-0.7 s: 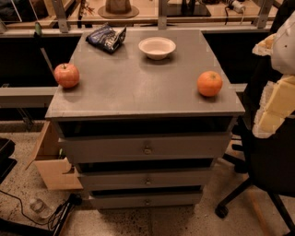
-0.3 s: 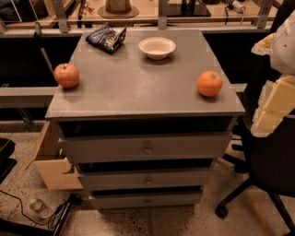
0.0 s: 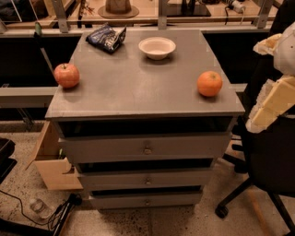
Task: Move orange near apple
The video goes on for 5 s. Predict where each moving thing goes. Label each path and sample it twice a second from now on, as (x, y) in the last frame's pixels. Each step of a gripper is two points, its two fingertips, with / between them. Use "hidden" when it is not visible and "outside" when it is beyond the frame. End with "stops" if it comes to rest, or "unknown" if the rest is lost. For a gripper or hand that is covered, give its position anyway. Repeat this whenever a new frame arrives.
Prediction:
gripper: (251, 128)/(255, 49) (233, 109)/(250, 42) (223, 99)/(249, 37) (219, 95)/(250, 35) (215, 96)/(245, 41) (209, 97)/(239, 49) (205, 100)/(235, 56) (200, 102)/(230, 61) (197, 99)/(218, 68) (194, 94)/(208, 74) (194, 92)/(206, 74)

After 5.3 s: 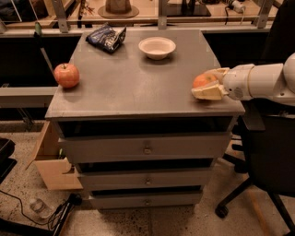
orange: (205, 86) (197, 80) (168, 66) (143, 58) (130, 59) (116, 60) (106, 62) (100, 65) (98, 72) stops
gripper: (194, 92)/(205, 74) (186, 87)/(197, 68) (157, 75)/(165, 54) (132, 68)/(138, 45) (119, 69)/(126, 47) (106, 70)/(113, 49) (97, 71)/(103, 51) (91, 75)/(97, 55) (89, 82)/(95, 63) stops

